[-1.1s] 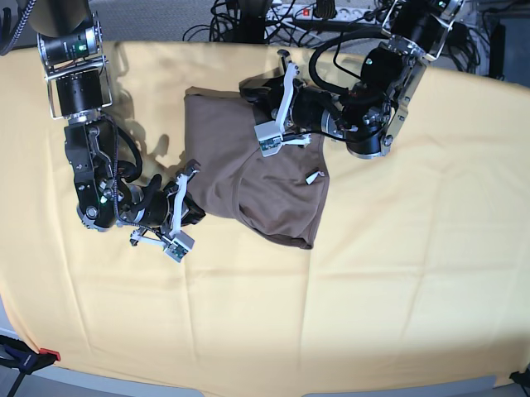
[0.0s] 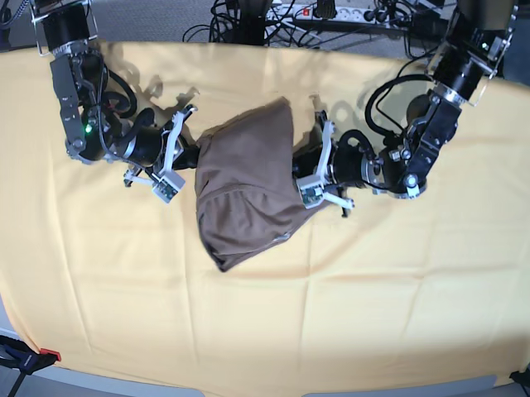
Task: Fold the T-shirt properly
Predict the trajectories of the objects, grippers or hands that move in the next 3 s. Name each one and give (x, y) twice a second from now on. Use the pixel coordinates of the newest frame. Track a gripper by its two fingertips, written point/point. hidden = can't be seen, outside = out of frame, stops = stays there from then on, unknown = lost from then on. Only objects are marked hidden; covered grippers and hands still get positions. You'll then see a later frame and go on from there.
robot's left gripper: (294, 165)/(294, 164) (318, 211)/(318, 210) (333, 218)/(333, 217) (378, 148)/(378, 148) (402, 31)/(402, 30) outside outside
robot's right gripper: (213, 150)/(213, 151) (187, 163)/(186, 164) (132, 168)/(131, 169) (83, 122)/(82, 123) (84, 21)/(83, 22) outside (164, 0)/(163, 0)

